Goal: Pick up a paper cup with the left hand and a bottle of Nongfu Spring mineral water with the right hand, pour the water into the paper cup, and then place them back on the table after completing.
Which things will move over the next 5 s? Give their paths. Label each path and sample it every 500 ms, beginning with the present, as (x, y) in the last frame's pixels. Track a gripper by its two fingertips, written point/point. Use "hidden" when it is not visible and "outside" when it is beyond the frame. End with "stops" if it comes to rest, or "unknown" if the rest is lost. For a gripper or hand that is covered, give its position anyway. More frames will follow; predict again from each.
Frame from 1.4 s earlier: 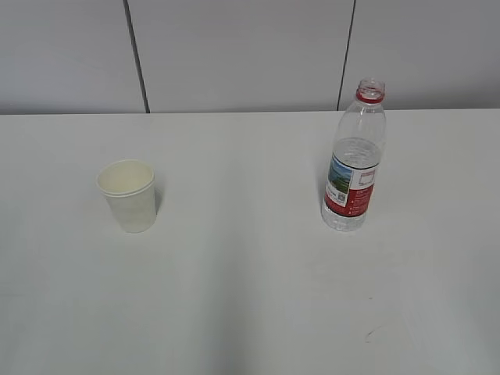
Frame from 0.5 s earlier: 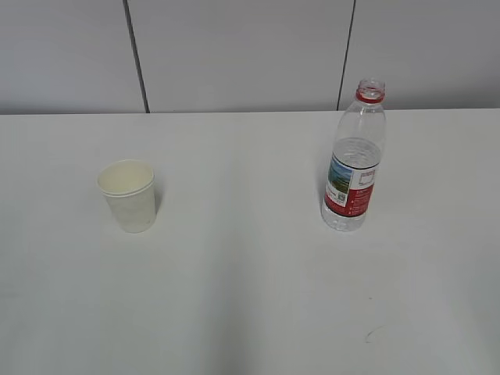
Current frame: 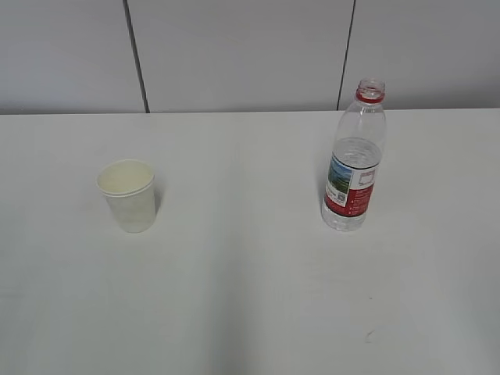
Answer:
robot's left gripper: outside outside outside outside outside (0, 217)/(23, 222) (35, 242)/(65, 255) (60, 224)/(98, 240) (108, 201)/(144, 216) (115, 198)/(148, 209) (117, 198)/(147, 207)

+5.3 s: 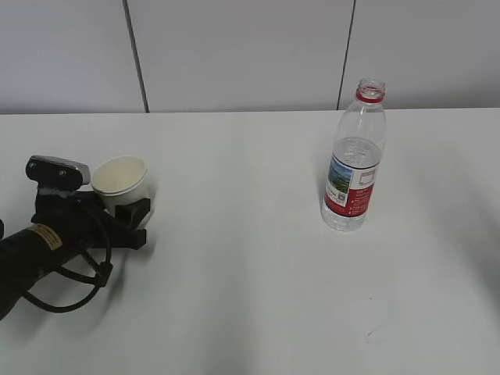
white paper cup: (123, 191) (122, 191) (121, 191) (121, 191) (121, 191) (121, 191) (121, 191) (121, 191) (138, 198) (174, 208) (222, 216)
clear water bottle with red label: (355, 159) (355, 159) (355, 159) (355, 159) (355, 159) (355, 159) (353, 158) (350, 155) (351, 153) (351, 152) (346, 153)
robot's left gripper: (120, 200)/(144, 206) (121, 200)/(144, 206) (121, 199)/(144, 206) (119, 199)/(142, 205) (119, 199)/(142, 205) (119, 199)/(142, 205) (119, 199)/(142, 205) (119, 199)/(142, 205) (134, 203)/(156, 212) (170, 214)/(187, 227) (224, 219)/(241, 236)
robot's right gripper: outside (489, 106)/outside (415, 155)/(457, 144) (396, 163)/(434, 153) (384, 176)/(420, 167) (366, 191)/(402, 181) (341, 182)/(373, 169) (323, 174)/(354, 162) (326, 167)/(349, 158) (329, 166)/(348, 158) (325, 171)/(343, 157)

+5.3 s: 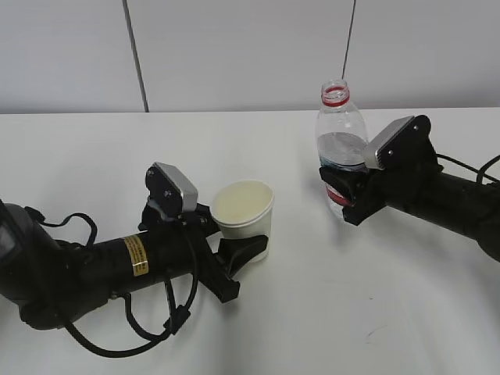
white paper cup: (243, 220) (250, 225) (257, 225) (264, 224) (270, 214) (270, 220) stops
clear water bottle with red label: (344, 154) (343, 153) (342, 153) (341, 154) (345, 149) (345, 142) (344, 139) stops
robot's left gripper: (243, 225)/(260, 243) (251, 229)/(268, 248) (263, 239)/(280, 260) (262, 231)/(280, 250) (271, 217)/(289, 237) (268, 224)/(286, 243) stops
robot's right gripper: (326, 170)/(343, 153) (326, 165)/(341, 142) (327, 163)/(339, 137) (329, 161)/(340, 135) (337, 154)/(346, 128) (339, 145)/(347, 119) (343, 142)/(349, 116) (344, 136)/(350, 111) stops

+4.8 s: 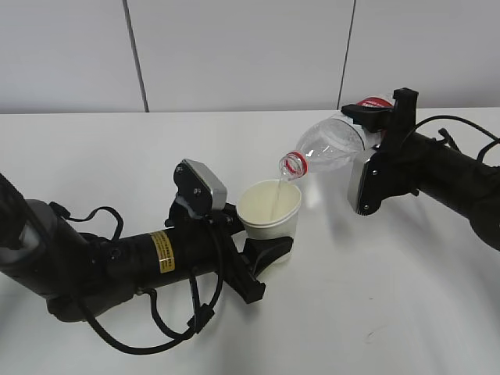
white paper cup: (270, 221) (270, 222) (269, 223) (268, 224) (268, 225) (267, 227) (267, 227) (267, 227) (266, 225) (261, 217) (258, 212)
clear water bottle with red label: (342, 136) (341, 137) (341, 137) (341, 136) (341, 136) (341, 136) (341, 135) (341, 135) (342, 133) (351, 126) (370, 111)
robot's left gripper: (267, 225)/(285, 244) (267, 225)/(285, 244) (267, 225)/(284, 245) (266, 228)/(283, 247) (265, 229)/(282, 248) (265, 229)/(282, 249) (265, 229)/(282, 249) (265, 229)/(282, 249) (264, 228)/(282, 247) (259, 221)/(278, 238) (256, 217)/(275, 233)
robot's right gripper: (345, 136)/(349, 111) (345, 135)/(349, 111) (344, 135)/(348, 110) (344, 134)/(348, 109) (344, 134)/(348, 109) (344, 134)/(348, 109) (344, 133)/(348, 109) (342, 134)/(347, 109) (342, 134)/(348, 109) (345, 131)/(357, 106) (358, 122)/(379, 103)

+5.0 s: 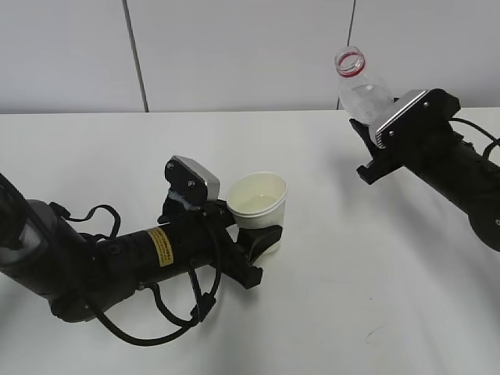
white paper cup: (258, 212) (248, 205) (216, 196) (191, 188) (168, 180) (147, 172) stops
clear water bottle with red label: (371, 109) (381, 106) (380, 123) (380, 130) (380, 131) (380, 132) (380, 132) (380, 132) (380, 132) (377, 137) (376, 140)
robot's left gripper: (256, 217)/(275, 233) (247, 212)/(267, 226) (218, 206)/(237, 218) (186, 193)/(205, 201) (152, 177)/(172, 183) (147, 181)/(167, 187) (141, 177)/(167, 184) (137, 174)/(165, 181) (125, 193)/(154, 200) (113, 196)/(143, 202) (112, 196)/(143, 202)
robot's right gripper: (358, 122)/(379, 104) (358, 119)/(380, 112) (357, 132)/(379, 126) (357, 144)/(379, 138) (357, 145)/(379, 140) (357, 145)/(379, 140) (357, 145)/(379, 140) (357, 145)/(379, 140) (357, 145)/(379, 140) (355, 148)/(376, 144) (352, 152)/(373, 148)

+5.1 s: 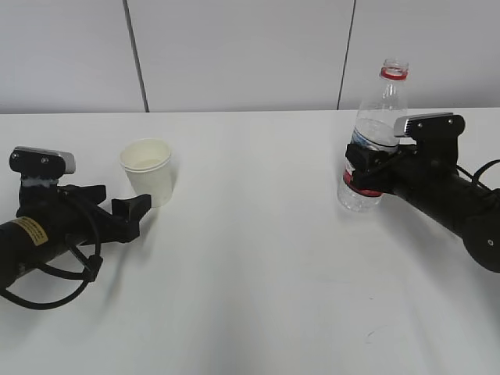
clear water bottle with red label: (376, 140) (378, 145) (380, 150) (381, 154) stops
robot's left gripper: (112, 196)/(143, 202) (113, 192)/(143, 199) (113, 192)/(143, 199) (113, 192)/(143, 199) (113, 192)/(143, 199) (113, 192)/(143, 199) (113, 192)/(143, 199) (113, 192)/(143, 199) (109, 193)/(140, 200) (94, 185)/(128, 193) (47, 168)/(87, 175)
robot's right gripper: (352, 152)/(373, 148) (346, 155)/(379, 149) (349, 165)/(384, 159) (355, 169)/(388, 162) (352, 169)/(390, 162) (356, 172)/(395, 163) (360, 187)/(399, 179) (378, 179)/(419, 172) (390, 173)/(431, 165) (408, 166)/(452, 156) (428, 158)/(474, 154)

